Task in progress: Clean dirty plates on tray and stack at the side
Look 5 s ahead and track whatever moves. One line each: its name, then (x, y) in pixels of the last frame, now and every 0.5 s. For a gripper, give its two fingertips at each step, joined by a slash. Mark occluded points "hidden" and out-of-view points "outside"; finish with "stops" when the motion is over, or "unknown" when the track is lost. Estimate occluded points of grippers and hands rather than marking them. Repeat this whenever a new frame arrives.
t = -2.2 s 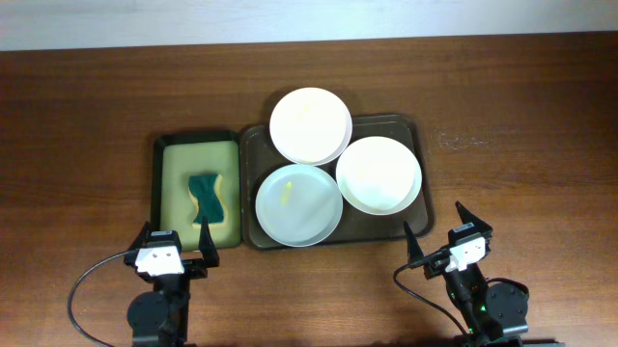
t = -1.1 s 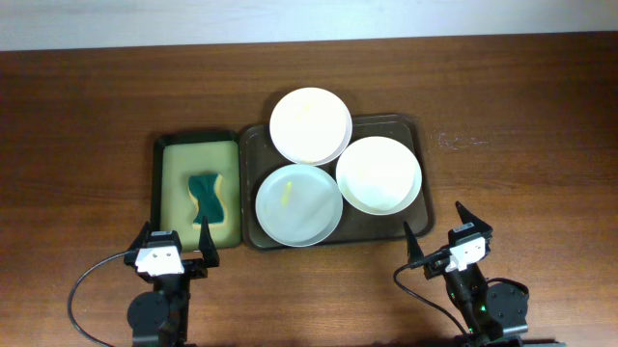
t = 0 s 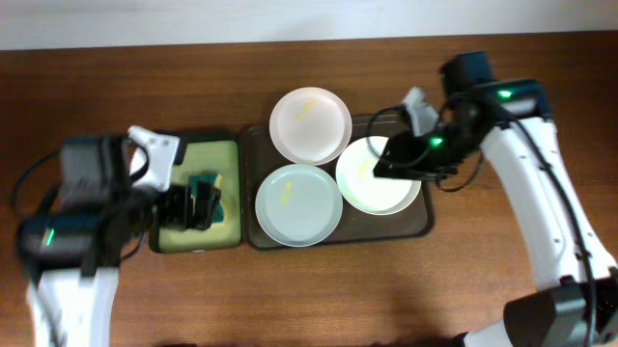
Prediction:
green and yellow sponge: (207, 199) (207, 199) (207, 199) (207, 199) (207, 199) (207, 199) (207, 200) (206, 200) (184, 151) (180, 142) (183, 149)
robot's left gripper: (165, 189)/(221, 197) (195, 197)/(219, 193) (181, 195)/(200, 190) (181, 198)/(200, 193) (173, 201)/(203, 190) (193, 195)/(222, 190) (195, 208)/(215, 204) (193, 203)/(215, 199) (181, 154)/(181, 154) (174, 142)/(174, 142) (175, 146)/(175, 146)
robot's right gripper: (375, 173)/(399, 175) (331, 204)/(348, 204) (341, 203)/(346, 203) (339, 210)/(341, 210) stops

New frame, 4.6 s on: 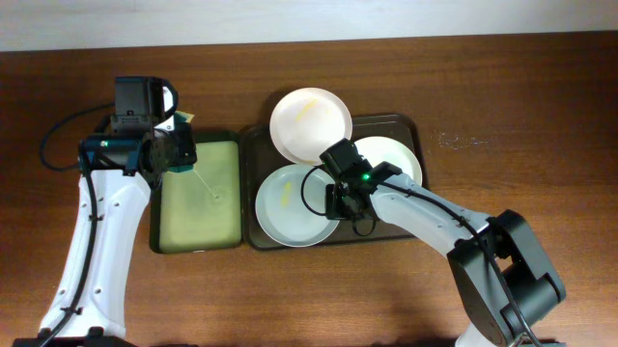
green and yellow sponge: (181, 143) (183, 150) (247, 168) (285, 183) (291, 202) (251, 199) (198, 188) (197, 193) (186, 184) (177, 179) (177, 179)
light blue plate: (298, 205) (298, 205) (298, 205) (298, 205) (299, 207) (298, 210) (298, 210) (293, 201) (285, 178) (272, 152) (306, 162)
robot's left gripper: (174, 144)/(174, 144) (178, 150)/(178, 150) (258, 159)/(258, 159) (278, 180)/(278, 180) (284, 195)/(284, 195) (276, 187)/(276, 187) (194, 194)/(194, 194) (194, 192)/(194, 192) (176, 174)/(176, 174) (170, 181)/(170, 181) (169, 182)/(169, 182)
robot's right gripper: (341, 208)/(341, 208) (341, 208)/(341, 208) (341, 208)/(341, 208) (341, 208)/(341, 208) (342, 209)/(342, 209) (340, 209)/(340, 209) (335, 210)/(344, 210) (334, 203)/(335, 203) (328, 165)/(328, 165) (317, 148)/(317, 148) (344, 149)/(344, 149)

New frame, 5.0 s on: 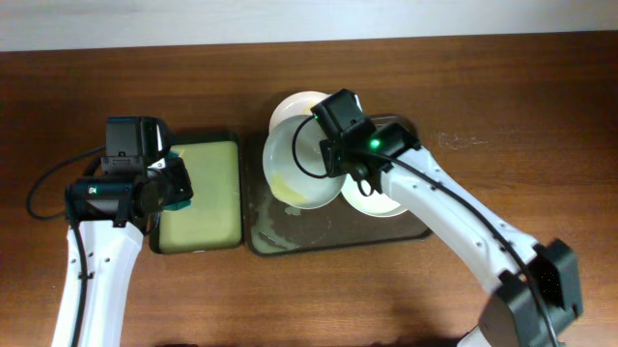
green and yellow sponge: (177, 179) (179, 185) (182, 191) stops
light blue plate: (306, 162) (300, 168) (295, 174) (539, 130) (502, 162) (499, 162) (486, 163) (479, 163) (473, 164) stops
pale pink plate: (310, 130) (310, 130) (310, 130) (310, 130) (310, 130) (310, 130) (310, 130) (310, 130) (310, 130) (312, 155) (318, 215)
robot's right gripper: (344, 149)/(344, 149) (321, 165)/(321, 165) (320, 167)/(320, 167) (572, 157)/(572, 157) (514, 168)/(532, 192) (448, 153)/(475, 157) (424, 156)/(434, 157) (440, 166)/(442, 167) (358, 126)/(377, 124) (344, 135)/(344, 135) (355, 213)/(355, 213)

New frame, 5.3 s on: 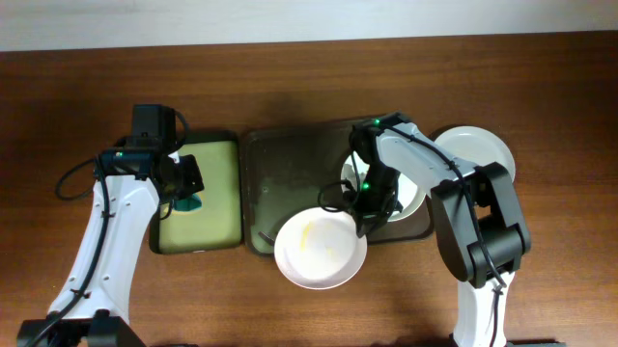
green and yellow sponge: (184, 192) (192, 188) (225, 186) (278, 185) (269, 182) (274, 187) (286, 204) (290, 205) (293, 205) (297, 203) (301, 199)
pale pink plate: (321, 248) (326, 223) (324, 212) (324, 212) (313, 209) stops
pale green plate: (384, 182) (382, 165) (380, 154) stops
robot's left gripper: (179, 186)/(181, 186) (179, 185)/(181, 185) (235, 168)/(235, 168) (293, 181)/(293, 181) (269, 175)/(269, 175) (268, 177)/(271, 177) (286, 200)/(286, 200) (282, 202)/(300, 202) (288, 201)/(288, 201) (308, 201)/(308, 201) (300, 188)/(300, 188)
robot's right gripper: (359, 237)/(360, 237) (365, 206)/(366, 206) (365, 205)/(386, 203) (369, 214)/(371, 214) (350, 208)/(354, 208) (354, 213)/(354, 213) (354, 212)/(354, 212) (354, 212)/(354, 212) (354, 212)/(354, 212) (361, 211)/(361, 211) (356, 211)/(356, 211)

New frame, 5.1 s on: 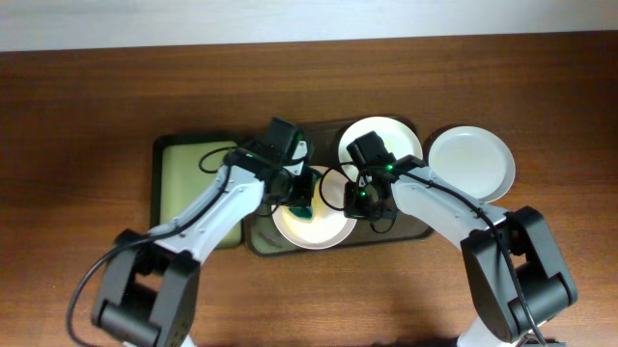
green and yellow sponge: (302, 198) (261, 196) (219, 193) (191, 195) (206, 205) (188, 192) (190, 195) stops
pale pink plate: (315, 207) (315, 208) (315, 208) (315, 207) (317, 198) (321, 171) (321, 147) (374, 132) (440, 145) (474, 165) (473, 164)
robot's left gripper: (303, 194)/(303, 194) (302, 195)/(302, 195) (323, 218)/(323, 218) (184, 190)/(184, 190) (206, 199)/(206, 199) (185, 195)/(185, 195) stops
robot's right gripper: (356, 211)/(356, 211) (356, 211)/(356, 211) (356, 211)/(357, 211) (355, 212)/(356, 212) (359, 192)/(360, 192) (350, 147)/(350, 146) (332, 137)/(332, 137) (321, 160)/(322, 160) (529, 156)/(529, 156) (424, 158)/(444, 164) (417, 177)/(421, 179)

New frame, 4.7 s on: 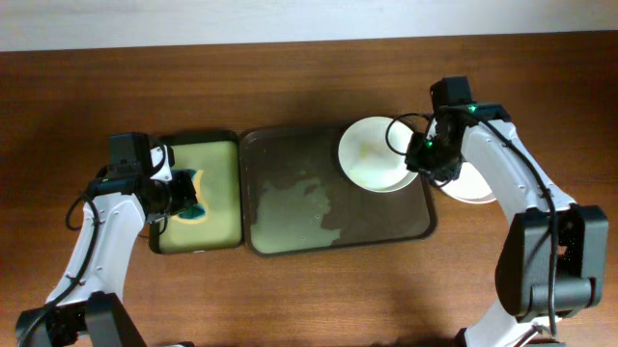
green and yellow sponge: (191, 197) (191, 197) (198, 193) (269, 146) (309, 156) (327, 166) (342, 164) (285, 176) (196, 197) (197, 189) (199, 198)
pale green plate: (380, 154) (380, 156) (360, 167) (351, 173) (351, 180) (353, 179) (356, 174) (358, 173) (359, 173) (360, 171) (363, 165)
robot's left gripper: (185, 197)/(185, 197) (186, 197)/(186, 197) (186, 197)/(186, 197) (283, 148)/(283, 148) (331, 144)/(331, 144) (323, 156)/(323, 156) (366, 193)/(366, 193) (202, 161)/(202, 161) (198, 195)/(198, 195) (194, 184)/(194, 184) (179, 202)/(218, 188)
robot's right gripper: (408, 167)/(422, 172) (415, 174)/(420, 176) (375, 188)/(396, 198) (386, 184)/(395, 187) (393, 187)/(393, 187) (395, 183)/(396, 184) (397, 183)/(397, 183) (394, 186)/(401, 189) (391, 185)/(402, 189) (390, 184)/(402, 189) (410, 168)/(410, 168)

